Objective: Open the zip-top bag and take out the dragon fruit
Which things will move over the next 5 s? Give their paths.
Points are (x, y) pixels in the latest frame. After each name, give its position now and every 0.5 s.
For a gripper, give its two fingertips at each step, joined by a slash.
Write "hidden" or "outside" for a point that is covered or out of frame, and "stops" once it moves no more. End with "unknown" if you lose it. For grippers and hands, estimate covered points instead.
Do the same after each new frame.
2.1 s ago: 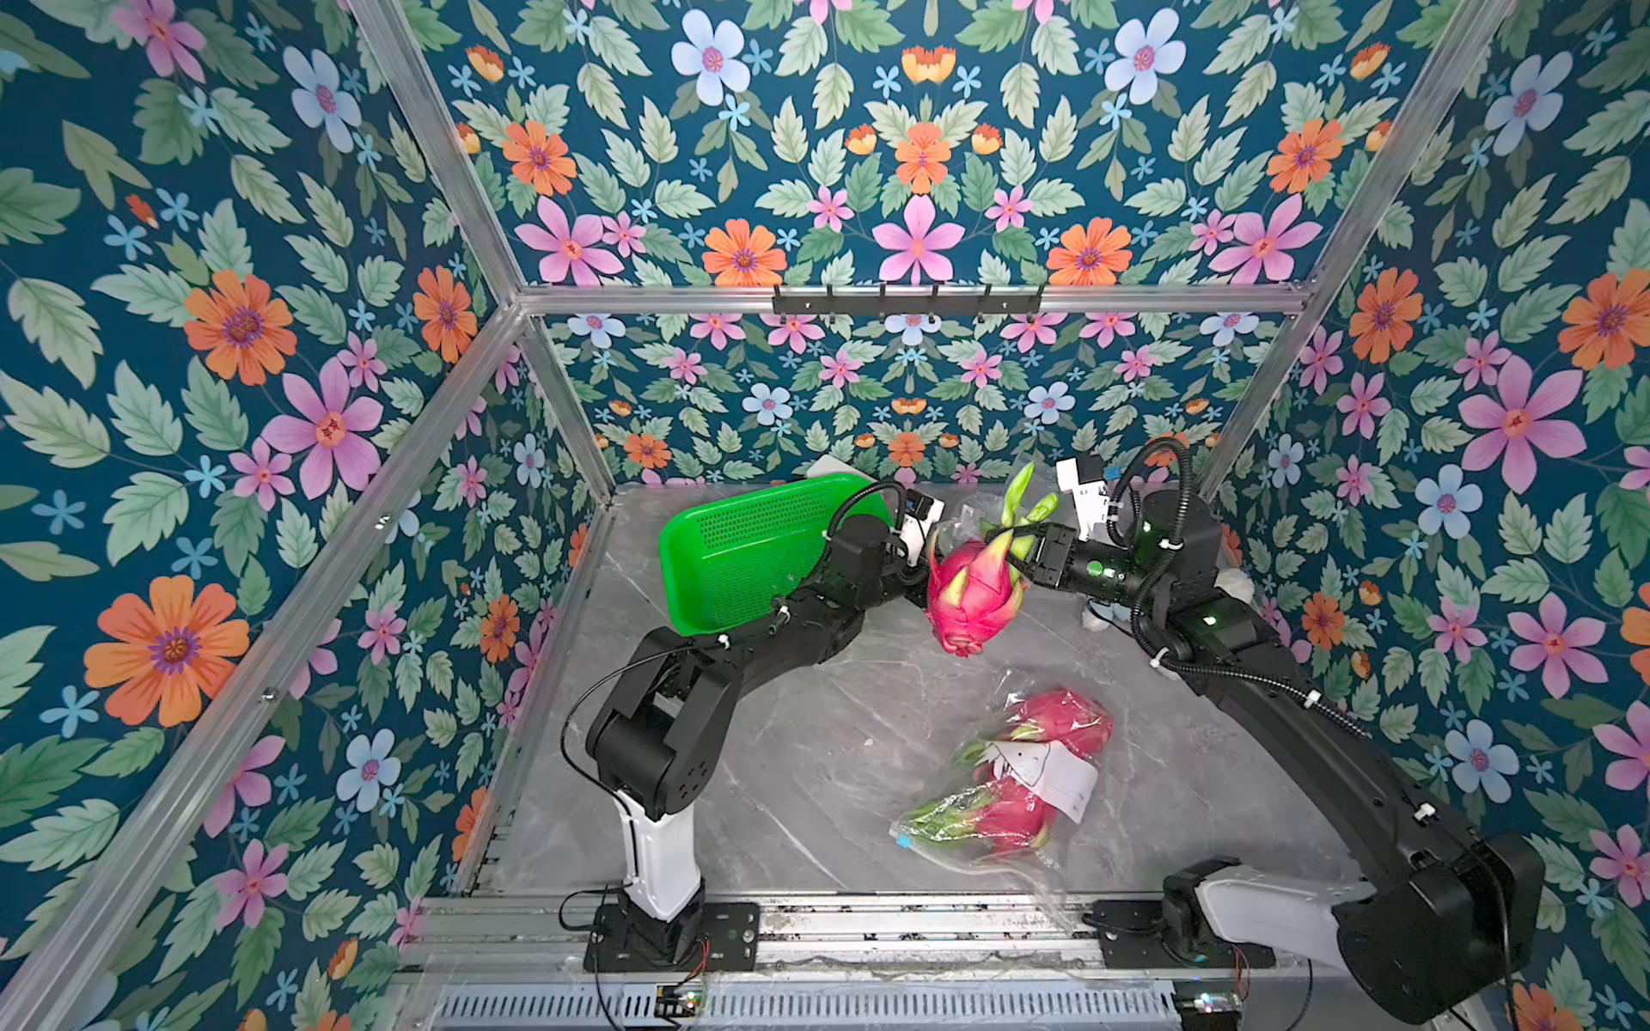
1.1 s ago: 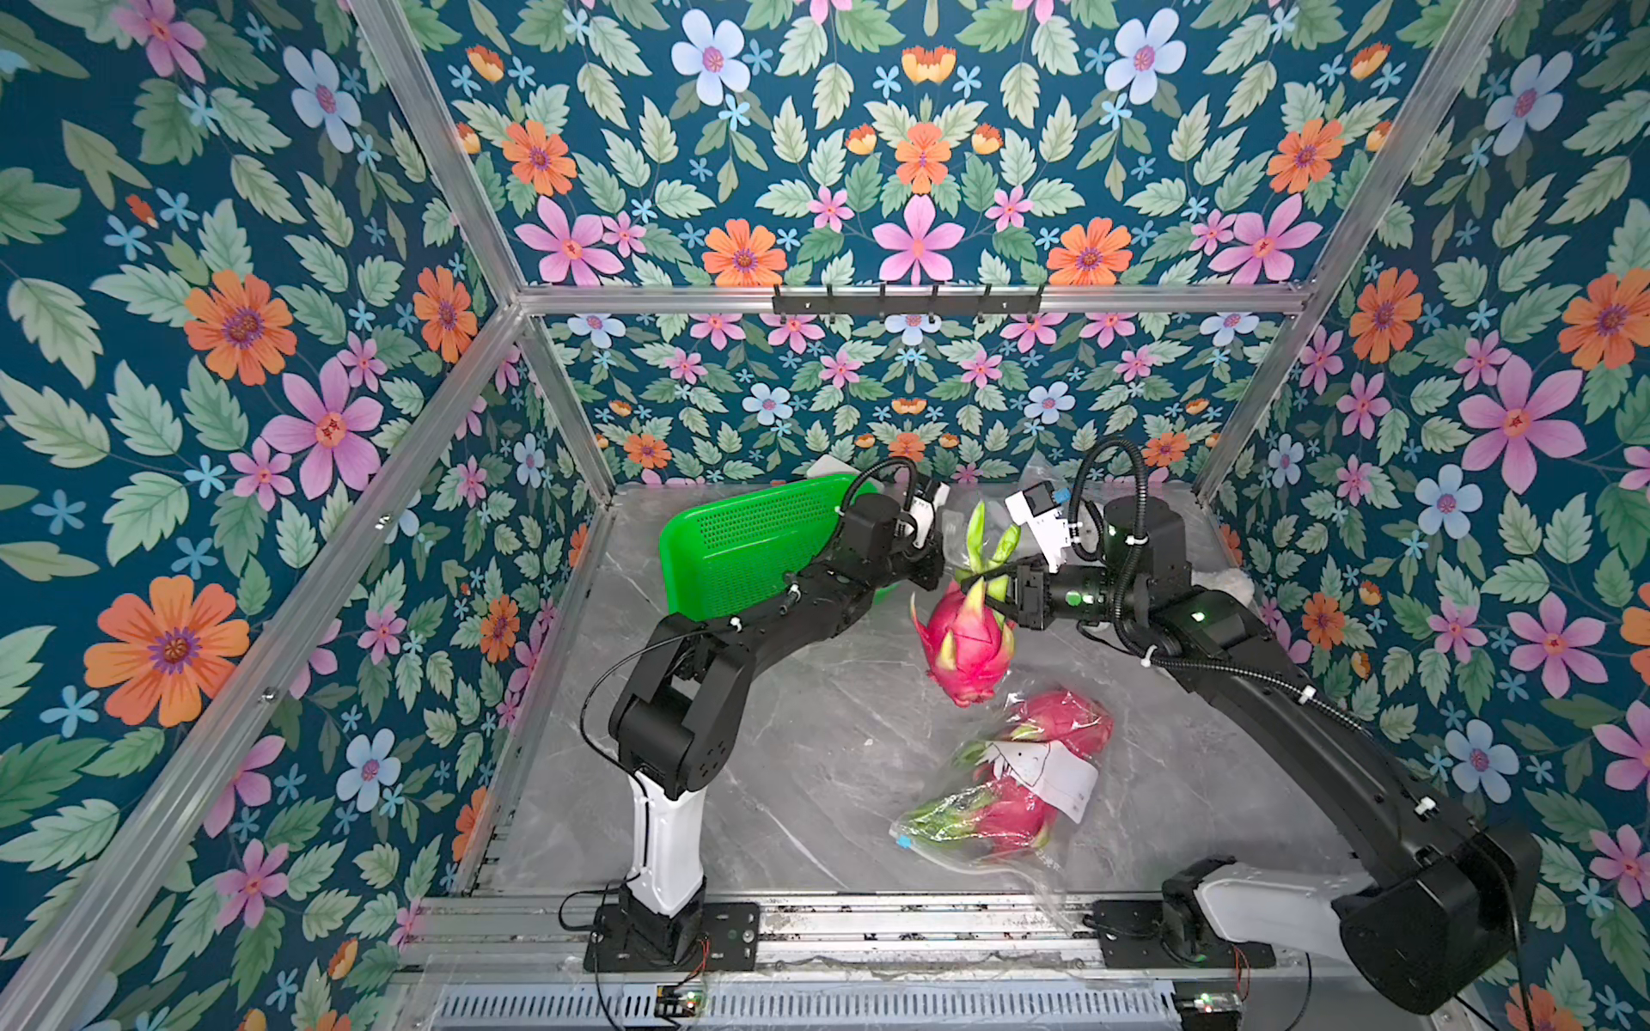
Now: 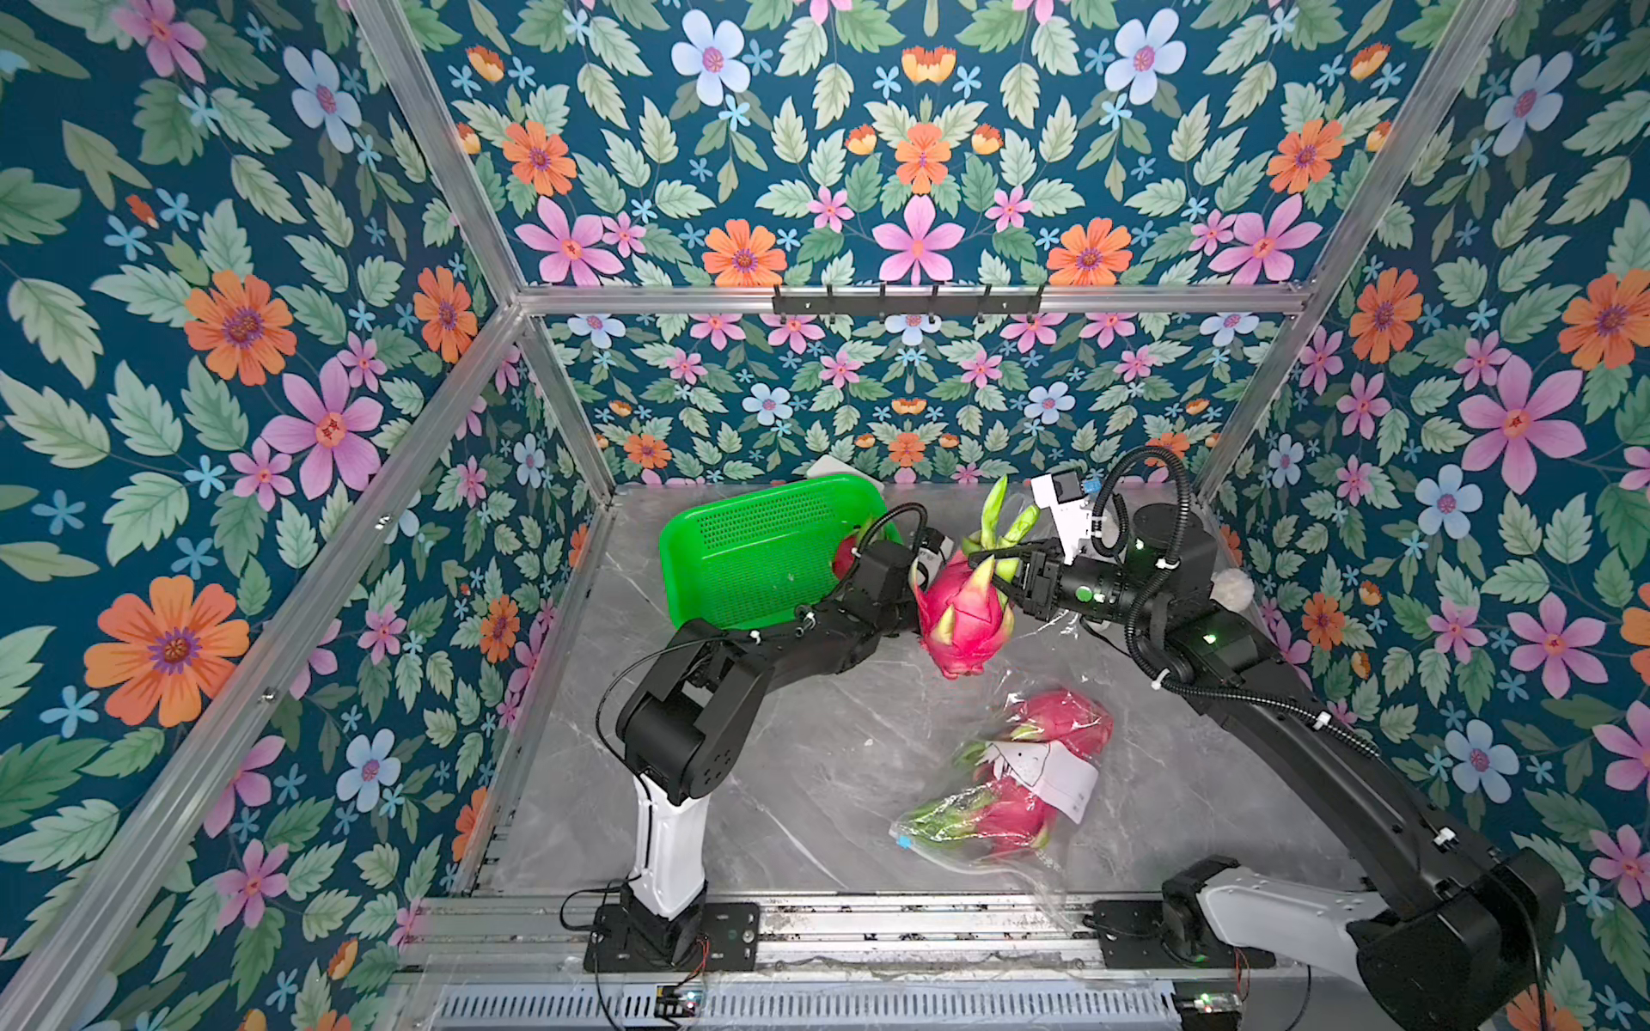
large pink dragon fruit: (967, 606) (962, 576) (912, 557) (845, 541) (811, 542) (802, 560) (805, 563) (807, 546) stops
robot's left gripper: (962, 603)/(963, 604) (914, 544)/(964, 560) (782, 523)/(841, 527) (691, 577)/(750, 562) (680, 579)/(739, 563) (684, 576)/(742, 561) (685, 581)/(743, 564) (743, 579)/(793, 571) (785, 591)/(832, 588) stops
robot's right gripper: (970, 558)/(974, 556) (978, 527)/(983, 525) (924, 513)/(929, 511) (847, 487)/(853, 485) (820, 503)/(826, 501) (808, 528)/(814, 526) (808, 525)/(838, 512) (933, 527)/(967, 526) (1017, 572)/(1052, 582) (990, 514)/(990, 514) (953, 511)/(955, 511)

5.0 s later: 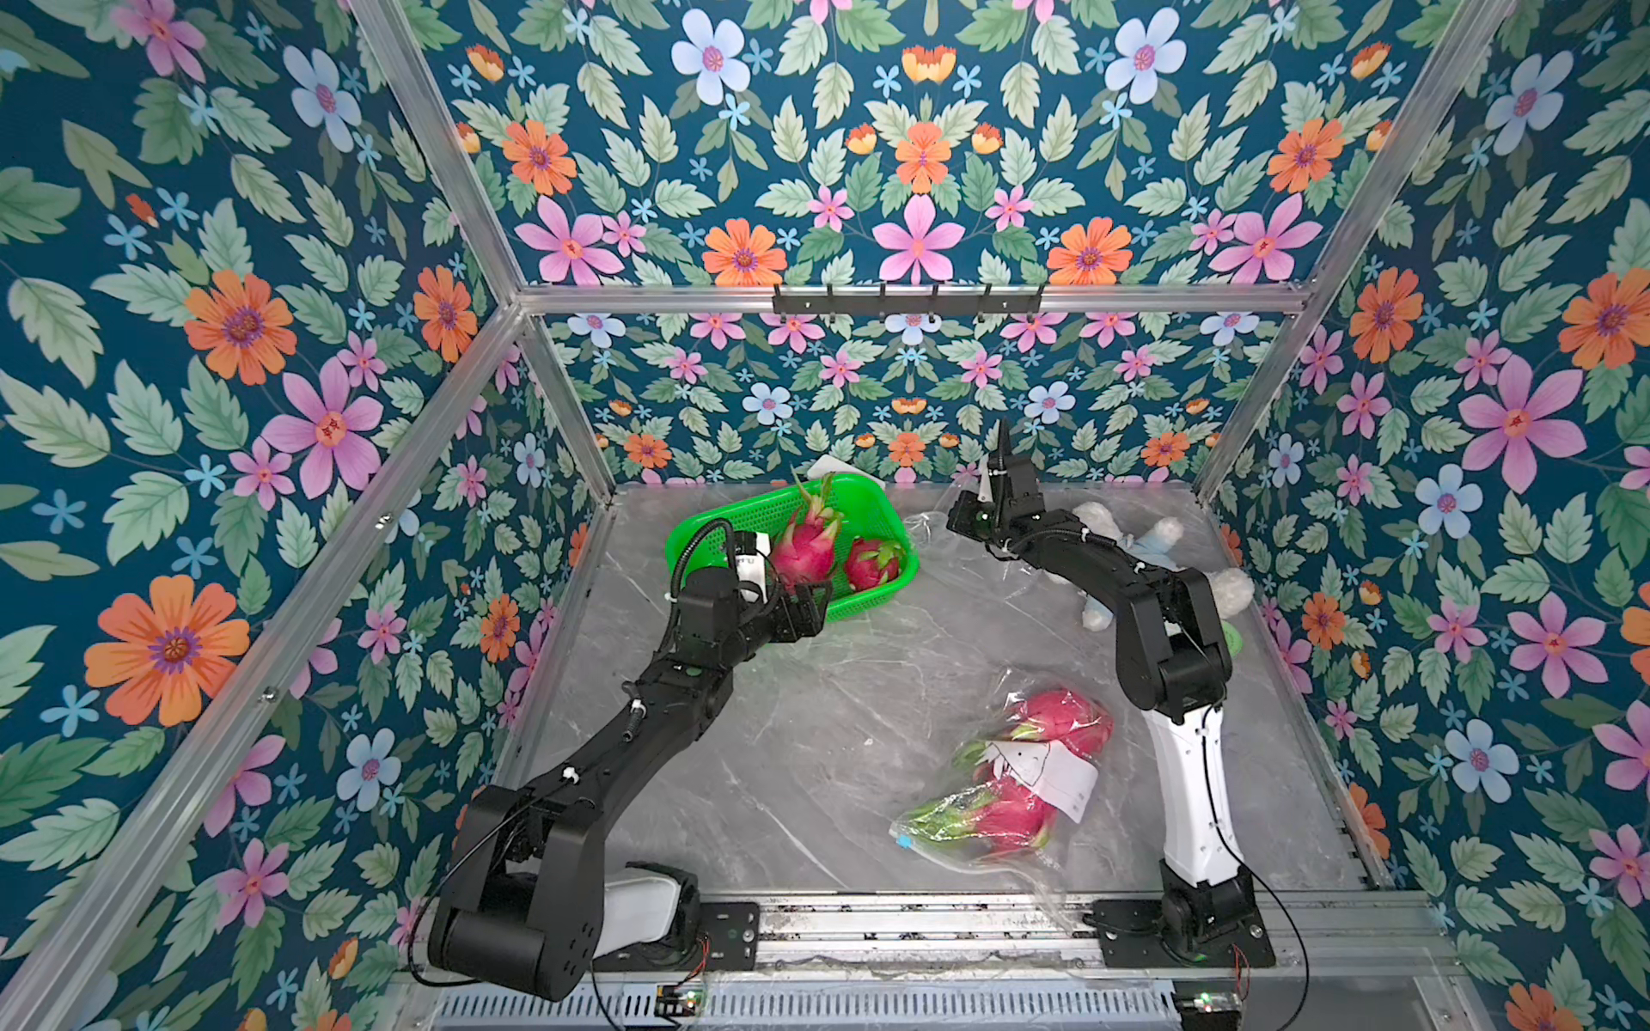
pink dragon fruit with green tips: (995, 814) (995, 814) (995, 814) (995, 814) (1003, 804) (969, 706) (972, 675) hidden hidden hidden hidden
pink dragon fruit with green tips: (1049, 727) (1049, 727) (1049, 727) (1045, 727) (1036, 717) (985, 621) (985, 603) (991, 602) (998, 601) (996, 601) (1001, 613)
clear zip-top bag with white label: (1013, 776) (1013, 776) (1013, 776) (1011, 776) (1008, 768) (974, 680) (980, 657) (984, 652) (987, 647) (987, 647) (998, 661)
robot's left gripper: (783, 591)/(830, 588) (779, 590)/(830, 587) (854, 645)/(894, 654) (915, 759)/(949, 779) (961, 772)/(962, 772) (931, 670)/(931, 671) (939, 629)/(940, 629) (945, 631)/(945, 631) (945, 633)/(946, 633) (946, 632)/(946, 632) (909, 601)/(929, 605)
robot's right gripper: (953, 512)/(954, 513) (957, 512)/(973, 519) (999, 522)/(1034, 530) (1044, 680)/(1078, 690) (1039, 743)/(1070, 763) (988, 626)/(1019, 640) (961, 663)/(989, 651) (917, 688)/(938, 667) (905, 677)/(919, 662) (911, 672)/(914, 669) (923, 657)/(926, 654)

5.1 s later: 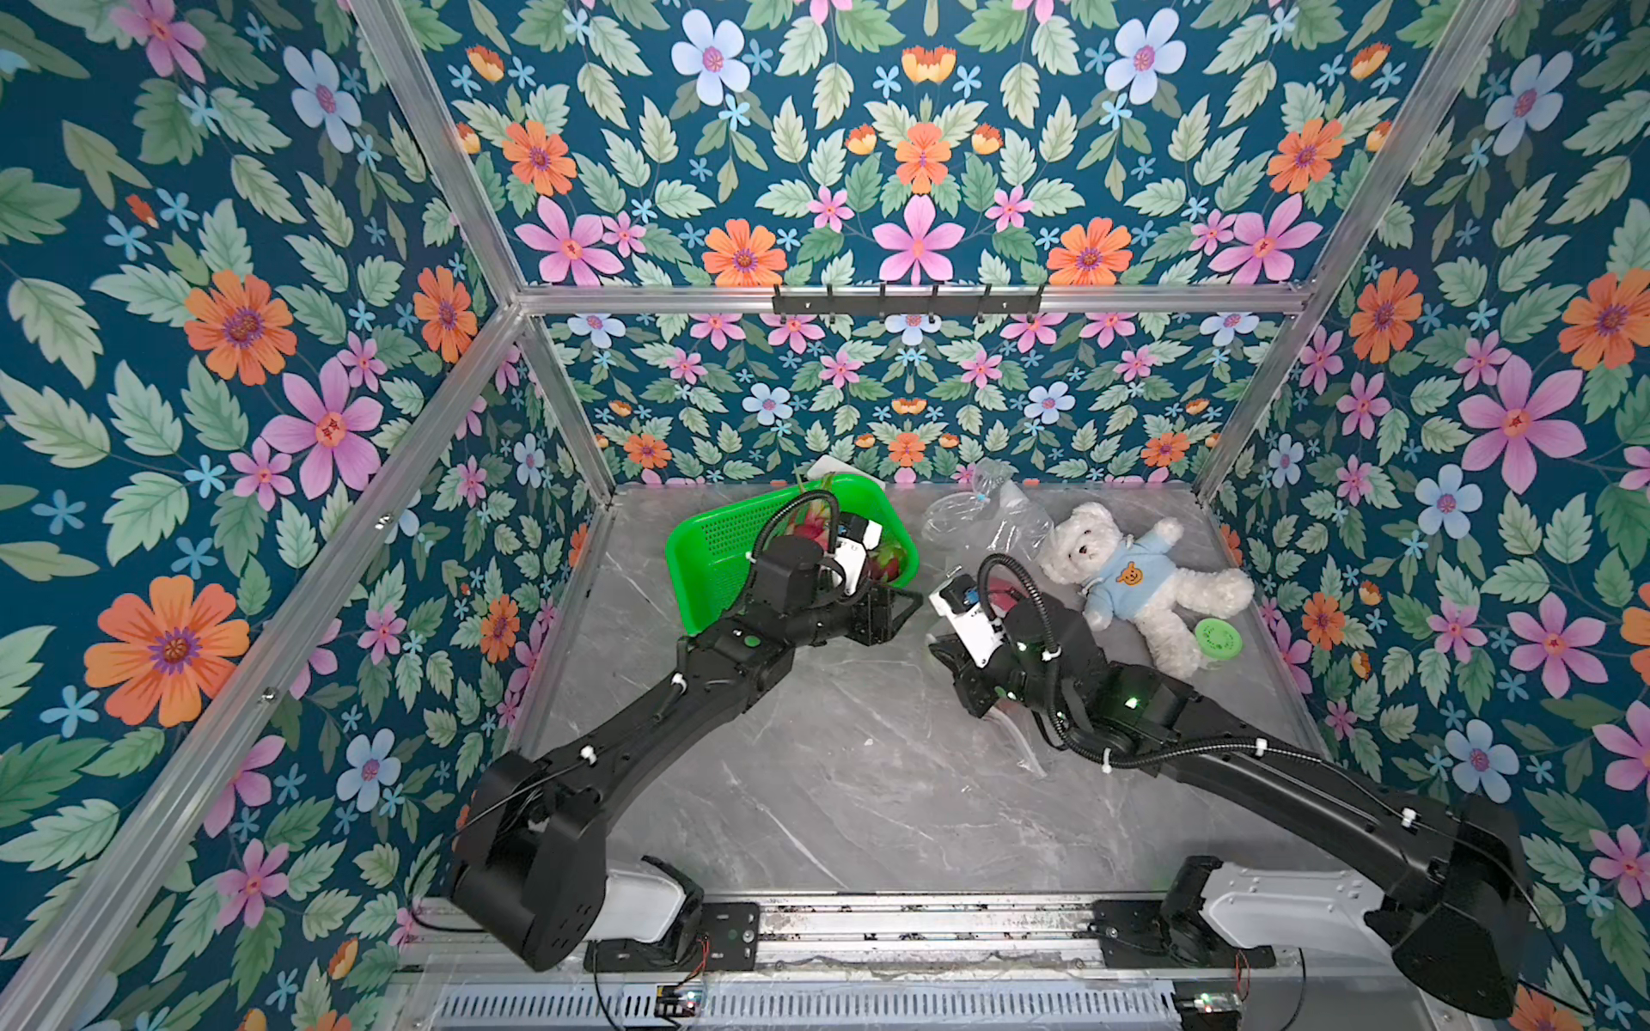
pink dragon fruit with green tips: (1003, 616) (984, 655) (957, 696) (962, 691) (962, 687) (959, 683) (949, 663) (957, 668) (967, 679) stops
clear zip-top bag with white label: (1000, 665) (980, 688) (967, 704) (977, 703) (978, 701) (976, 701) (961, 701) (971, 698) (982, 697) stops
robot's left gripper: (895, 592)/(922, 601) (851, 552)/(906, 579) (891, 573)/(926, 623) (928, 572)/(950, 624) (958, 597)/(965, 624) (976, 617)/(976, 617) (973, 604)/(973, 604) (971, 582)/(977, 603) (985, 601)/(986, 632) (992, 618)/(991, 626) (992, 619)/(992, 620)
robot's right gripper: (932, 648)/(935, 645) (949, 613)/(952, 610) (965, 617)/(967, 615) (971, 622)/(973, 620) (971, 621)/(973, 619) (974, 622)/(976, 620) (976, 639)/(978, 637) stops

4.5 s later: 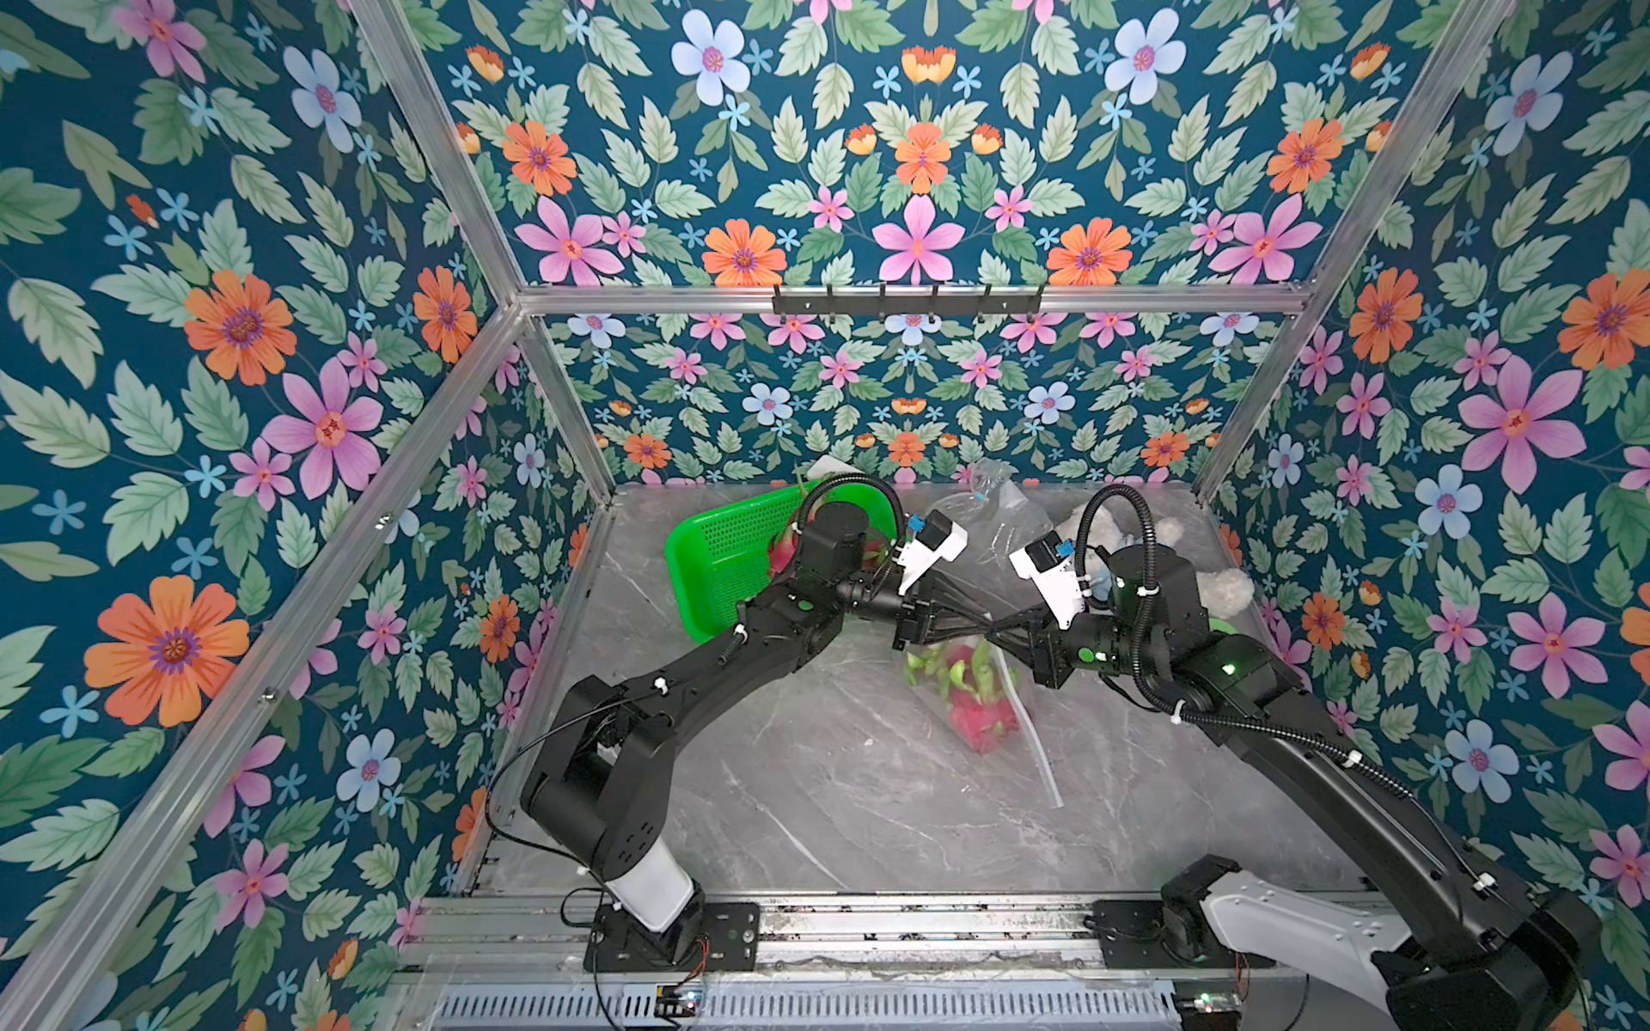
pink dragon fruit with green tips: (982, 706) (984, 705) (985, 704) (977, 688) (962, 664) (952, 651) (945, 669) (940, 689) (946, 691) (954, 689) (979, 682)
pink dragon fruit with green tips: (967, 680) (968, 679) (969, 678) (963, 668) (947, 649) (939, 638) (940, 653) (942, 671) (944, 674) (952, 676) (972, 664)
clear zip-top bag with white label: (982, 699) (985, 696) (987, 693) (978, 676) (957, 643) (945, 625) (941, 647) (940, 671) (946, 673) (954, 673) (980, 664)
robot's left gripper: (992, 618)/(991, 626) (992, 619)/(992, 620) (985, 611)/(985, 611) (978, 590)/(978, 591) (945, 529)/(945, 530) (929, 513)/(930, 514) (937, 553)/(937, 554) (946, 571)/(947, 571) stops
robot's right gripper: (985, 633)/(987, 630) (983, 635)/(985, 633) (985, 637)/(988, 636) (992, 653)/(994, 651) (1003, 684)/(1005, 683) (1009, 703)/(1011, 702) (1011, 663)/(1025, 658) (955, 656)/(968, 650) (968, 637)/(976, 634) (967, 645)/(967, 644) (1044, 633)/(1044, 633)

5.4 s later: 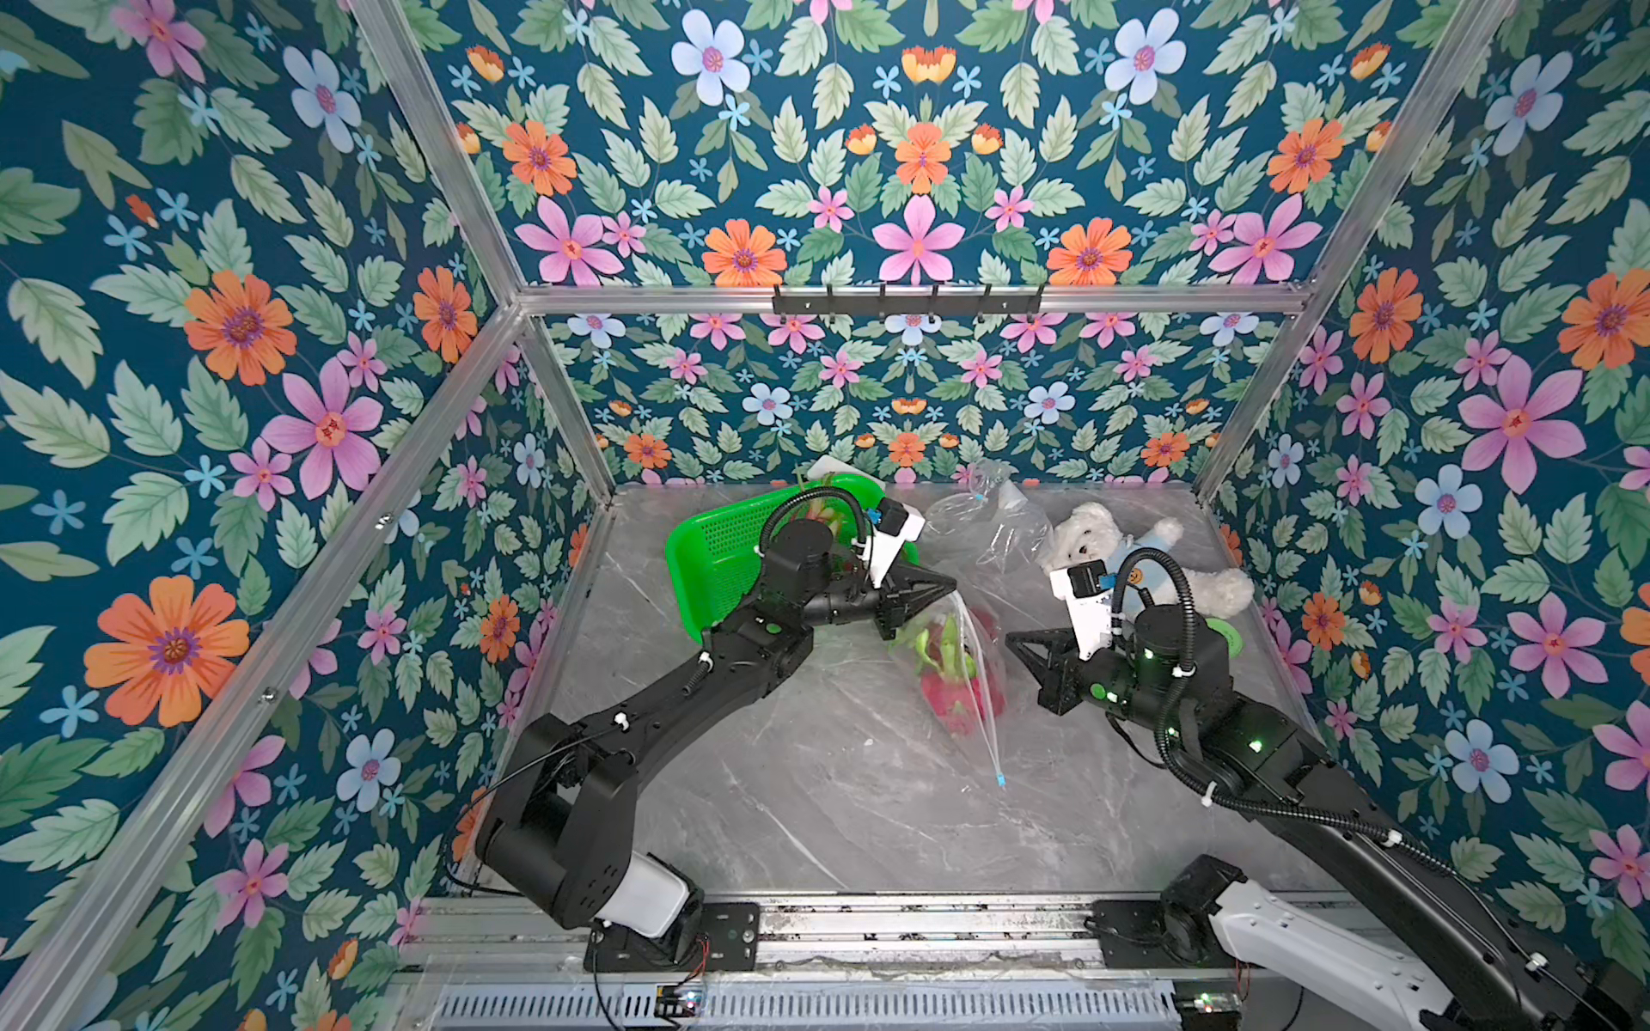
pink dragon fruit with green tips: (954, 688) (954, 688) (954, 688) (954, 685) (955, 679) (965, 671) (984, 666) (992, 663) (996, 659) (1000, 655) (1004, 645)
clear zip-top bag with white label: (959, 670) (959, 670) (962, 673) (966, 669) (969, 666) (975, 664) (982, 661) (987, 659) stops
robot's left gripper: (954, 583)/(954, 583) (955, 584)/(955, 585) (955, 585)/(955, 585) (957, 589)/(957, 589) (958, 591)/(958, 591) (954, 585)/(955, 585) (940, 579)/(940, 579) (926, 578)/(959, 609) (959, 594)/(979, 617) (978, 604)/(978, 605) (979, 602)/(979, 603)
robot's right gripper: (1007, 640)/(1007, 640) (969, 663)/(969, 663) (965, 678)/(965, 678) (941, 674)/(962, 666) (929, 656)/(952, 644) (961, 651)/(964, 649) (998, 656)/(1001, 655) (1004, 645)/(1007, 644) (1009, 644)/(1012, 643) (1011, 639)/(1014, 639) (1023, 635)/(1025, 634)

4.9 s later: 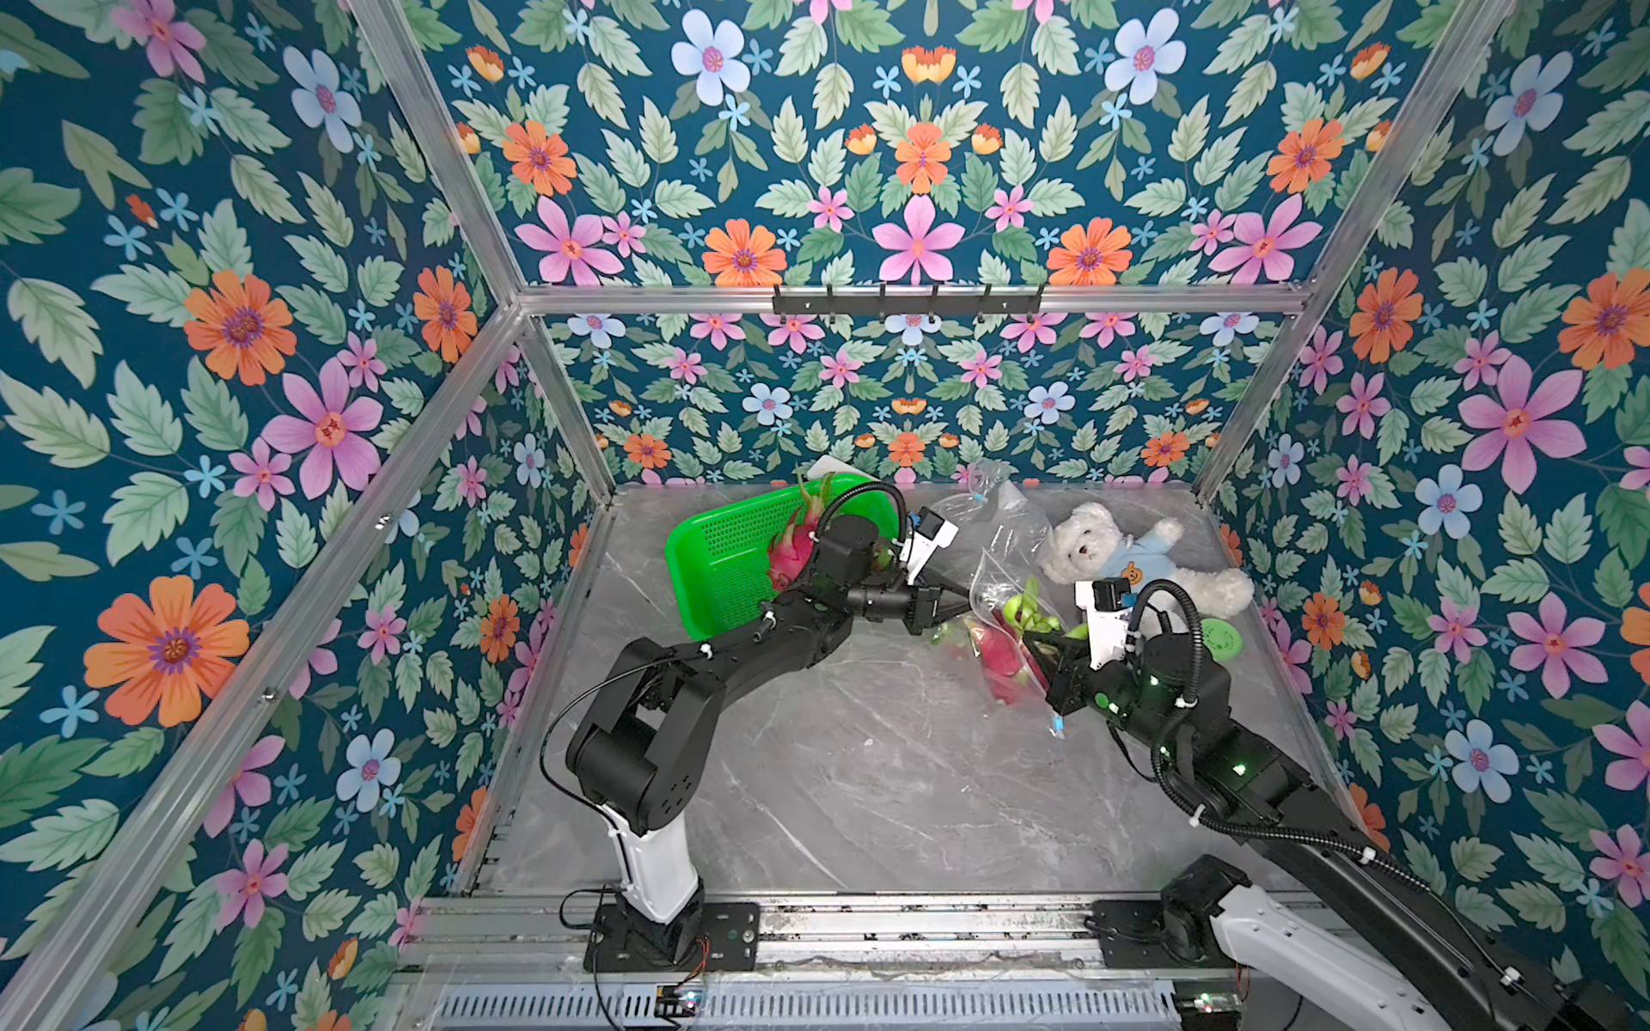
pink dragon fruit with green tips: (1008, 647) (987, 639) (982, 608) (982, 578) (986, 548) (996, 534) (1007, 519) (999, 507) (964, 500) (861, 505) (781, 528)
pink dragon fruit with green tips: (993, 655) (987, 657) (987, 680) (983, 687) (978, 677) (983, 671) (989, 664) (994, 662) (998, 668) (972, 686) (964, 683)
clear zip-top bag with white label: (995, 652) (987, 650) (985, 660) (980, 653) (978, 636) (986, 634) (995, 631) (1000, 633) (1000, 642) (938, 691) (918, 686)
robot's left gripper: (980, 599)/(980, 600) (982, 603)/(982, 604) (983, 609)/(983, 609) (979, 612)/(979, 613) (975, 605)/(975, 606) (971, 602)/(971, 602) (967, 560)/(967, 560) (953, 578)/(953, 578) (900, 570)/(943, 594) (743, 618)/(799, 610) (699, 649)/(755, 630)
robot's right gripper: (1023, 637)/(1026, 636) (987, 613)/(989, 612) (993, 593)/(995, 592) (1001, 555)/(1004, 553) (1000, 512)/(1004, 510) (1018, 517)/(1021, 516) (1032, 532)/(1036, 532) (1028, 481)/(1032, 480) (985, 476)/(988, 475) (873, 475)/(875, 474) (786, 499)/(789, 499)

